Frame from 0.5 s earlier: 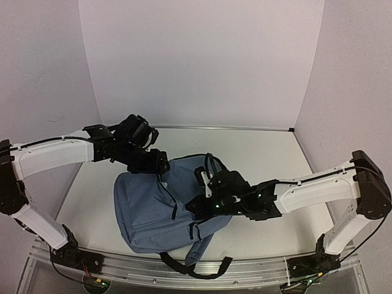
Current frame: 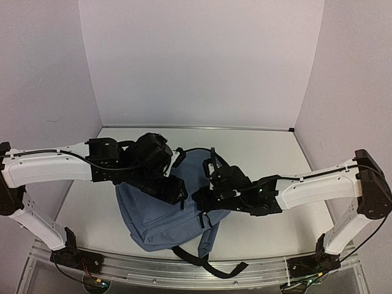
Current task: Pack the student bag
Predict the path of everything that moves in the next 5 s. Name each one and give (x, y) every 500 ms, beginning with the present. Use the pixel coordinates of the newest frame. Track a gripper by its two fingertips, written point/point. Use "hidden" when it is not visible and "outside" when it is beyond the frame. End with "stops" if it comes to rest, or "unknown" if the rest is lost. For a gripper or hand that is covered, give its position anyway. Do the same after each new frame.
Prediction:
robot's left gripper: (174, 193)/(186, 197) (178, 200)/(189, 203) (178, 203)/(184, 205) (180, 203)/(180, 203) (172, 184)/(172, 184) (173, 179)/(173, 179) (175, 181)/(175, 181) (173, 180)/(173, 180) (165, 173)/(165, 173) (143, 160)/(143, 160) (138, 161)/(138, 161)
robot's right gripper: (195, 195)/(196, 195) (195, 195)/(196, 195) (195, 194)/(196, 194) (196, 193)/(197, 193) (195, 188)/(196, 188) (196, 187)/(204, 186) (182, 193)/(193, 187) (186, 185)/(188, 184) (187, 186)/(188, 185) (194, 189)/(195, 189) (196, 190)/(197, 190)

